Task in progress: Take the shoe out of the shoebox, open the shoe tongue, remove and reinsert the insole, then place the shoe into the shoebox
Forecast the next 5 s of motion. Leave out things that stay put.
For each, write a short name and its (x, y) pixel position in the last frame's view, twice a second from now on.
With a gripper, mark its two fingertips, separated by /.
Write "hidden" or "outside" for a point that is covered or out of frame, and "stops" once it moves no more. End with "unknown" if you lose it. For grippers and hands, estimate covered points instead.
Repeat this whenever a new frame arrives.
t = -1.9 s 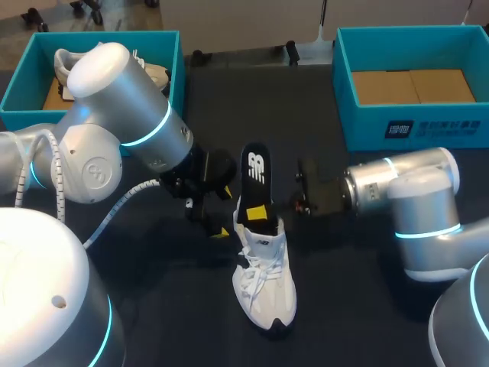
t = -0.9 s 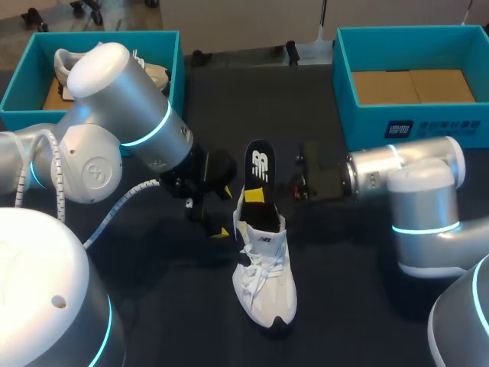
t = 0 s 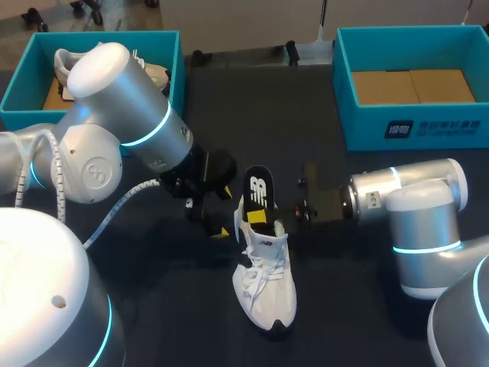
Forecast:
black insole with white logo: (262, 233) (261, 233) (262, 236) (262, 244) (263, 248) (263, 255) stops
robot's left gripper: (227, 201)/(225, 234) (227, 201)/(225, 234) (227, 201)/(225, 234) (227, 201)/(225, 234) (227, 201)/(225, 234) (227, 201)/(225, 234) (227, 201)/(225, 234) (227, 201)/(225, 234) (227, 201)/(225, 234) (223, 194)/(220, 228) (199, 181)/(196, 215)
robot's right gripper: (248, 219)/(248, 219) (243, 209)/(245, 204) (248, 204)/(248, 204) (248, 220)/(248, 220) (245, 208)/(248, 204) (247, 213)/(248, 213) (244, 210)/(247, 206) (248, 205)/(248, 205) (245, 208)/(248, 204) (253, 196)/(258, 187) (266, 180)/(273, 171)

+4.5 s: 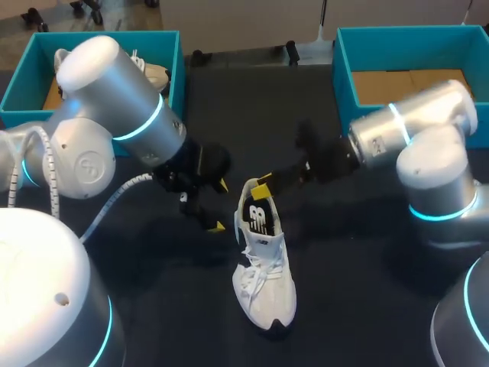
robot's left gripper: (223, 194)/(220, 228) (199, 181)/(196, 215) (176, 156)/(174, 189) (155, 138)/(150, 172) (144, 129)/(134, 163) (98, 88)/(81, 121) (99, 84)/(80, 116) (87, 72)/(66, 103) stops
robot's right gripper: (253, 196)/(258, 187) (266, 180)/(273, 171) (273, 152)/(286, 147) (276, 138)/(277, 138) (273, 140)/(273, 140) (258, 153)/(258, 153) (253, 153)/(253, 153) (252, 187)/(252, 187) (256, 194)/(256, 194) (249, 207)/(249, 207) (260, 216)/(260, 216)

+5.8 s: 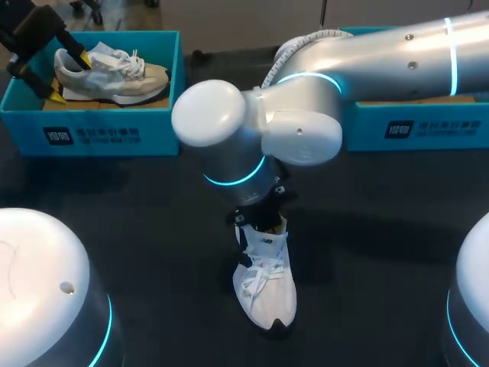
robot's right gripper: (274, 230)/(274, 230) (263, 229)/(263, 229) (268, 221)/(268, 221) (263, 229)/(263, 229) (252, 221)/(252, 221) (255, 226)/(255, 226) (263, 221)/(263, 221) (252, 235)/(271, 229) (237, 241)/(278, 228) (236, 244)/(278, 231) (240, 255)/(284, 245)

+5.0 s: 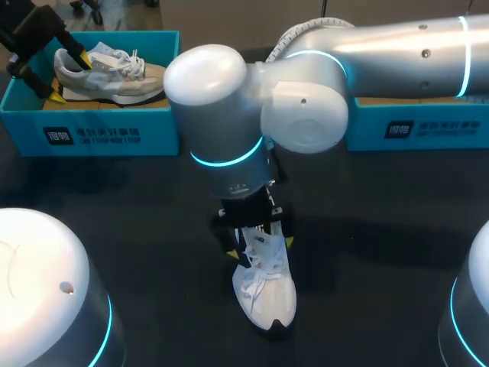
robot's right gripper: (240, 255)/(284, 245) (243, 271)/(290, 261) (245, 272)/(281, 264) (252, 252)/(270, 248) (258, 239)/(274, 235) (254, 228)/(269, 222) (253, 203)/(273, 186) (251, 199)/(265, 164) (264, 193)/(257, 157) (264, 196)/(254, 162) (258, 200)/(253, 167)

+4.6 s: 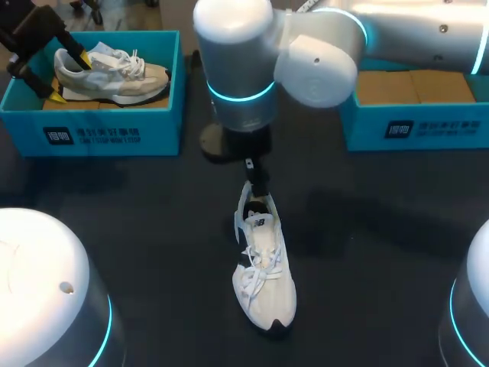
white sneaker: (264, 258) (264, 258) (264, 258) (265, 257) (267, 255) (288, 221) (301, 203) (329, 160) (370, 116) (385, 108) (411, 65)
black insole with white logo: (264, 259) (264, 259) (264, 259) (264, 258) (267, 255) (287, 223) (300, 205) (328, 162) (369, 119) (384, 111) hidden
robot's right gripper: (261, 196)/(253, 162) (259, 201)/(254, 168) (259, 208)/(256, 176) (259, 203)/(259, 187) (261, 195)/(261, 190) (279, 155)/(278, 150) (286, 145)/(286, 139) (314, 97)/(314, 91) (352, 61)/(352, 56) (372, 50)/(372, 45) (412, 8)/(412, 3)

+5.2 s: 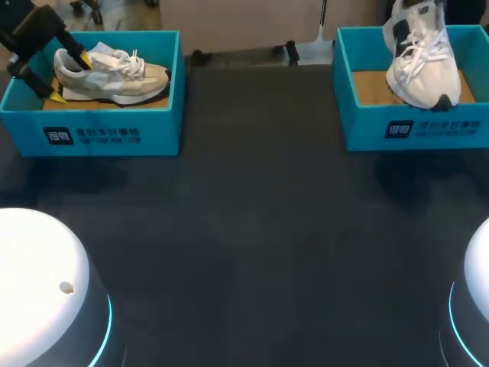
white sneaker: (422, 47) (439, 32) (436, 32) (434, 32) (434, 27) (433, 21) (432, 28) (430, 36) (429, 44) (428, 54) (427, 64)
robot's right gripper: (412, 6)/(412, 1) outside outside outside outside outside outside outside outside outside outside

